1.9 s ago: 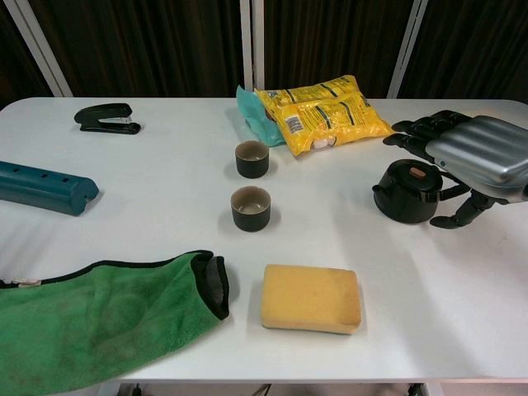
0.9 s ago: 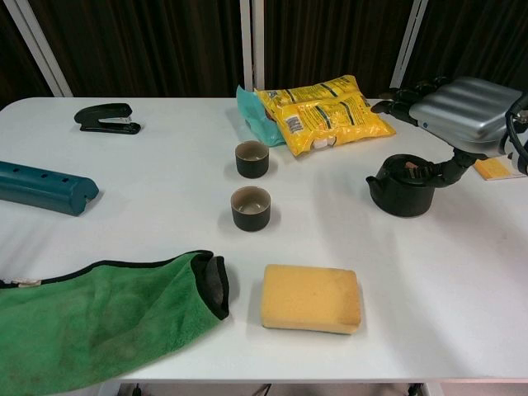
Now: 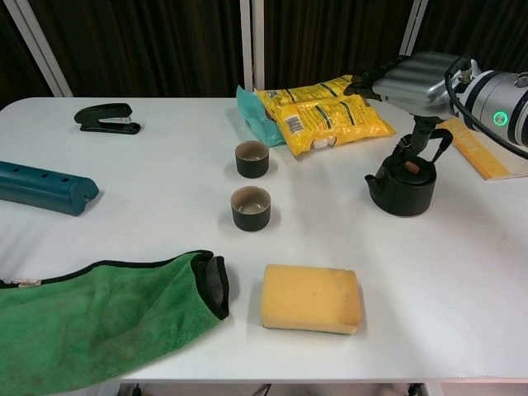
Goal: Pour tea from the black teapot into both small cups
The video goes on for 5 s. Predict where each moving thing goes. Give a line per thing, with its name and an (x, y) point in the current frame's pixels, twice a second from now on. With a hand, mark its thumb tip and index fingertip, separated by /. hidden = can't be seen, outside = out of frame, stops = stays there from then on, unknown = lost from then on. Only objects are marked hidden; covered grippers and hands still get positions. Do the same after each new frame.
black teapot: (405, 179) (405, 179) (405, 179) (405, 179) (405, 179) (405, 179) (405, 179) (404, 181) (403, 182) (407, 190) (417, 173)
five-fingered robot hand: (394, 162)/(344, 92) (420, 174)/(365, 109) (420, 177)/(373, 121) (423, 176)/(392, 139) (428, 180)/(405, 152) (428, 190)/(413, 165) (428, 196)/(421, 174) (424, 198)/(429, 172) (421, 197)/(432, 167) (413, 189)/(434, 157) (402, 171)/(434, 135)

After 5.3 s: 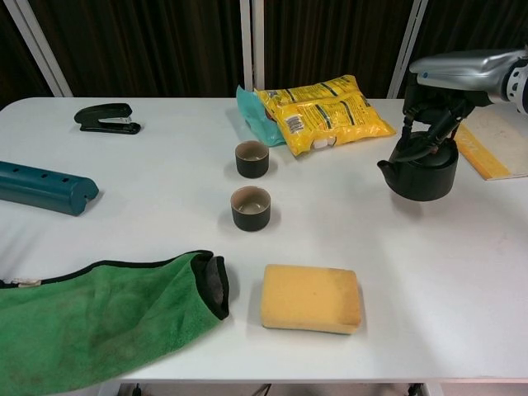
black teapot: (423, 159) (425, 155) (423, 153) (421, 152) (419, 149) (417, 147) (391, 143) (348, 138) (311, 138) (294, 142) (286, 147)
five-fingered robot hand: (395, 159)/(434, 120) (392, 151)/(435, 116) (390, 136)/(434, 114) (390, 126)/(434, 112) (390, 119)/(432, 109) (389, 112)/(431, 106) (362, 109)/(402, 103) (317, 109)/(354, 100) (279, 117)/(312, 104) (258, 130)/(288, 113) (248, 137)/(277, 119)

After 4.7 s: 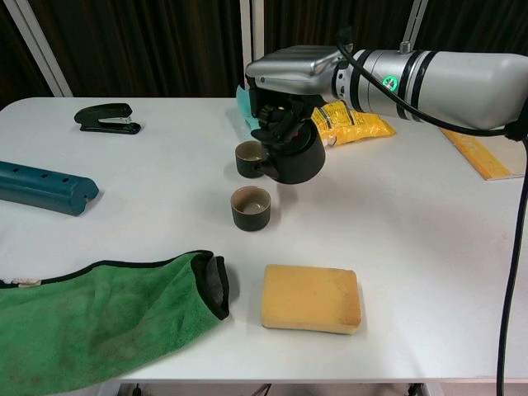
five-fingered robot hand: (252, 133)/(281, 116) (245, 140)/(274, 121) (244, 146)/(272, 125) (245, 148)/(271, 126) (244, 149)/(271, 125) (244, 148)/(270, 124) (243, 147)/(269, 123) (243, 146)/(269, 121) (243, 145)/(269, 120) (243, 147)/(269, 122) (242, 149)/(267, 125)

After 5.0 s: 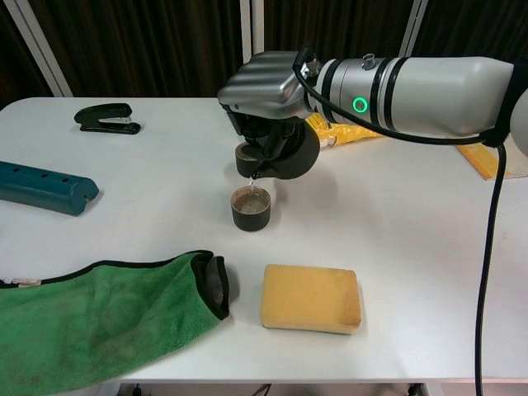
black teapot: (281, 144) (276, 150) (274, 135) (287, 111) (292, 101) (289, 104) (285, 105) (282, 105) (282, 102) (285, 99) (286, 98)
five-fingered robot hand: (242, 149)/(267, 125) (234, 149)/(262, 126) (232, 124)/(263, 104) (246, 95)/(278, 78) (252, 84)/(283, 70) (250, 91)/(278, 77) (245, 97)/(273, 81) (241, 102)/(267, 84) (241, 101)/(266, 83) (244, 99)/(269, 80) (246, 101)/(270, 81)

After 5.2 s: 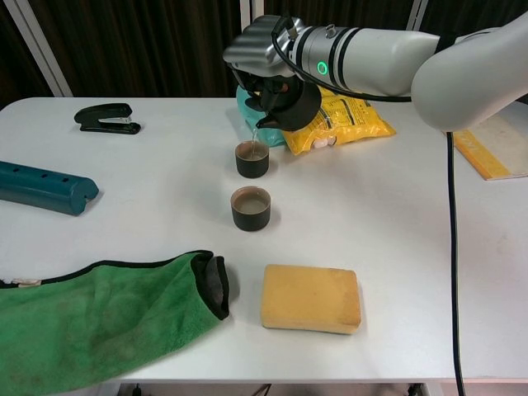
black teapot: (286, 98) (284, 98) (284, 97) (282, 97) (280, 99) (278, 102) (266, 90) (283, 54) (390, 105) (427, 158) (422, 186)
five-fingered robot hand: (246, 101)/(270, 82) (244, 103)/(267, 83) (244, 102)/(267, 82) (242, 102)/(265, 82) (239, 103)/(263, 83) (236, 104)/(262, 84) (225, 77)/(254, 62) (251, 13)/(286, 6) (369, 70)/(410, 57) (407, 130)/(448, 118) (402, 160)/(441, 153)

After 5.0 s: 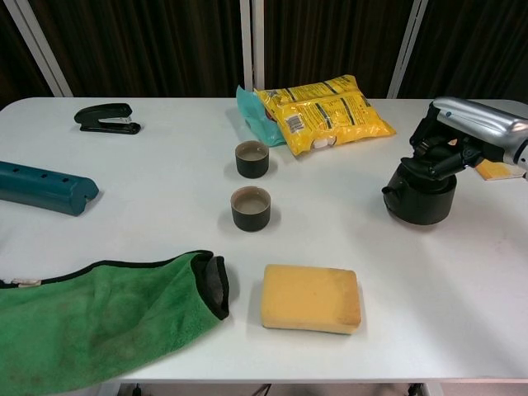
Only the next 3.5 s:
black teapot: (422, 186) (416, 192) stops
five-fingered robot hand: (402, 160)/(441, 153) (395, 170)/(435, 162) (395, 176)/(434, 165) (390, 189)/(434, 166) (387, 196)/(425, 169) (389, 188)/(413, 167) (411, 176)/(414, 113) outside

